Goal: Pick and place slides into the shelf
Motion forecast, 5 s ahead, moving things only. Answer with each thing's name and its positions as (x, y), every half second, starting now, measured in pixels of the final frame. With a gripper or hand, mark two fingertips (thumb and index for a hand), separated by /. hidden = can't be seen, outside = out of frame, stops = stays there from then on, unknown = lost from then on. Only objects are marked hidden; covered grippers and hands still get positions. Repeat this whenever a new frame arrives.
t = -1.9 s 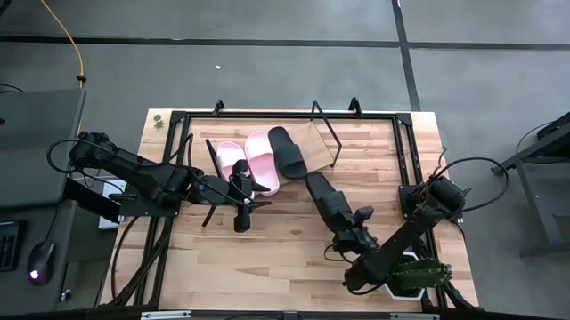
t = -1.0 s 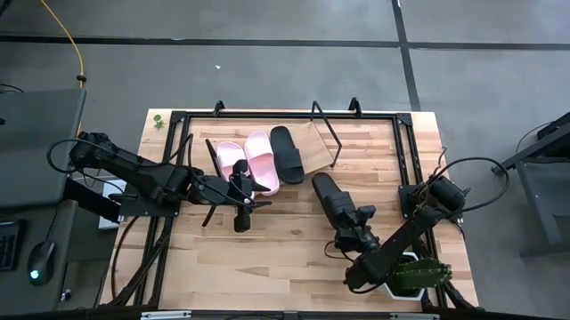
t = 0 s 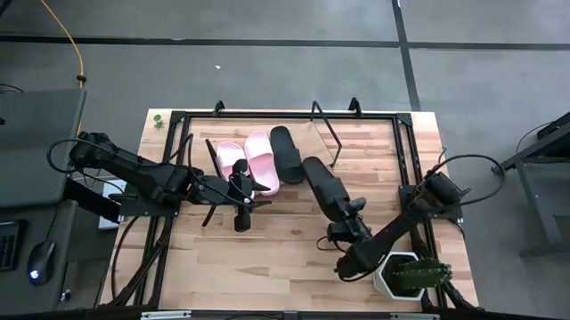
black slide sandal: (326, 188) (333, 170) (330, 164) (326, 155) (325, 153) (320, 154) (315, 157) (312, 154) (312, 149) stops
robot's right gripper: (335, 197)/(335, 197) (344, 179)/(344, 179) (341, 174)/(341, 174) (338, 165)/(338, 165) (335, 166)/(335, 166) (329, 162)/(329, 162) (323, 161)/(323, 161) (316, 158)/(316, 158) (319, 151)/(319, 151) (316, 154)/(316, 154) (314, 155)/(314, 155)

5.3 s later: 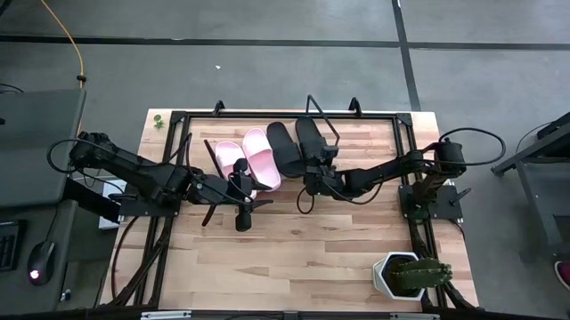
robot's left gripper: (271, 190)/(272, 200) (271, 190)/(272, 200) (271, 190)/(272, 200) (271, 190)/(272, 200) (271, 189)/(272, 200) (267, 188)/(267, 198) (252, 182)/(253, 192) (242, 176)/(242, 186) (240, 175)/(240, 186) (243, 157)/(243, 168) (269, 138)/(269, 148)
robot's right gripper: (314, 155)/(314, 155) (315, 156)/(315, 156) (314, 160)/(316, 154) (314, 159)/(317, 152) (314, 170)/(318, 161) (322, 179)/(327, 169) (334, 189)/(338, 177) (355, 189)/(360, 178) (358, 197)/(361, 184) (380, 150)/(382, 138) (353, 134)/(355, 123)

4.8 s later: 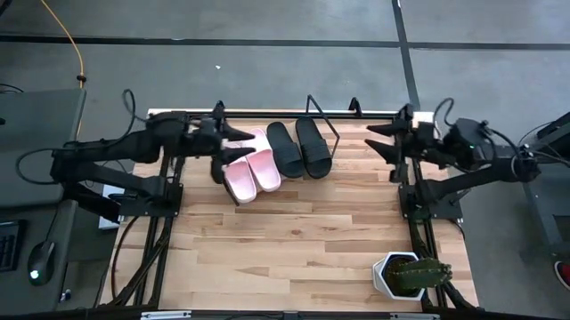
robot's left gripper: (254, 140)/(254, 150) (263, 136)/(264, 147) (231, 140)/(232, 150) (222, 147)/(222, 156) (230, 157)/(230, 166) (233, 163)/(232, 171) (234, 167)/(232, 175) (233, 170)/(232, 178) (232, 172)/(231, 180) (227, 173)/(226, 181) (225, 183)/(223, 191)
robot's right gripper: (364, 141)/(366, 129) (348, 132)/(349, 121) (378, 140)/(378, 129) (392, 153)/(392, 144) (380, 165)/(379, 156) (373, 169)/(372, 162) (370, 174)/(369, 167) (364, 178)/(363, 170) stops

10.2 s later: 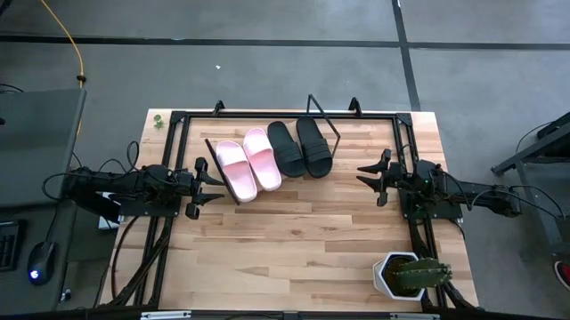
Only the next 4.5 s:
human hand: outside outside outside outside outside (6, 279)/(22, 256) (16, 270)/(33, 248) stops

